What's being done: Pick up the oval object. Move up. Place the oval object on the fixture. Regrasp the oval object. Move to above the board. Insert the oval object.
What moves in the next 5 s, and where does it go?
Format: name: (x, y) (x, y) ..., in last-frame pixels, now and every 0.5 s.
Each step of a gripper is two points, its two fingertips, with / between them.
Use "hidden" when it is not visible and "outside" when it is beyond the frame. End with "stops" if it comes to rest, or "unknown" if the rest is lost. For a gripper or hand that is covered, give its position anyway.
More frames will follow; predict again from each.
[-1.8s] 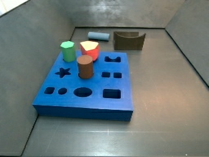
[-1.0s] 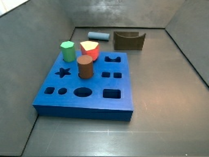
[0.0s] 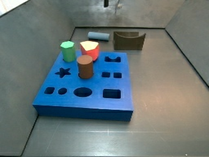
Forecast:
light blue oval peg: (99, 36) (99, 36) (99, 36) (99, 36) (99, 36) (99, 36) (99, 36) (99, 35) (98, 35) (98, 31) (98, 23)
gripper: (118, 14)/(107, 8) (113, 26)/(108, 18) (110, 32)/(108, 24) (107, 33)/(109, 25) (104, 31)/(107, 25) (100, 36)/(105, 29) (102, 43)/(107, 35) (103, 40)/(105, 37) (102, 41)/(105, 37) (103, 37)/(105, 34) (102, 29)/(105, 26)

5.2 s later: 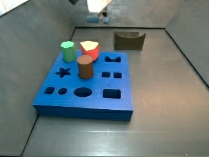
light blue oval peg: (98, 20) (98, 8) hidden (111, 1) (114, 1) (118, 1) (121, 1) (125, 1) (128, 1) (129, 9) (129, 20)
gripper: (103, 25)/(105, 22) (103, 13)/(105, 11) (103, 1)/outside (114, 5)/(113, 2) (123, 6)/(119, 3) (125, 5)/(118, 3) (132, 1)/(123, 2) (137, 1)/(127, 3) (136, 2)/(126, 2) (134, 8)/(125, 8) (133, 25)/(124, 24)

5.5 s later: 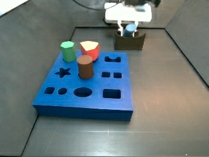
light blue oval peg: (129, 31) (129, 35) stops
gripper: (132, 38)/(124, 38) (139, 35)/(120, 35) (142, 22)/(122, 23) (145, 13)/(124, 13) (150, 0)/outside (150, 2)/outside (148, 1)/outside outside outside outside (141, 12)/(120, 12)

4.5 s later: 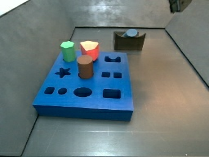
light blue oval peg: (129, 35) (129, 35) (129, 35) (129, 35) (130, 34) (133, 23) (135, 7) hidden hidden hidden hidden
gripper: outside (141, 12)/(120, 12) (139, 27)/(119, 27) (138, 35)/(120, 35) (134, 35)/(123, 35) (137, 23)/(128, 23) (142, 5)/(132, 6) outside outside outside outside

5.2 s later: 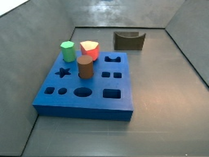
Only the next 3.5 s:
light blue oval peg: hidden (104, 0) (111, 16) (118, 34) (110, 57) (91, 69) (85, 75) (79, 76)
gripper: outside outside outside (132, 30)/(111, 29) (121, 55)/(102, 53) (100, 64)/(82, 63) (95, 71)/(78, 71) (88, 72)/(72, 72)

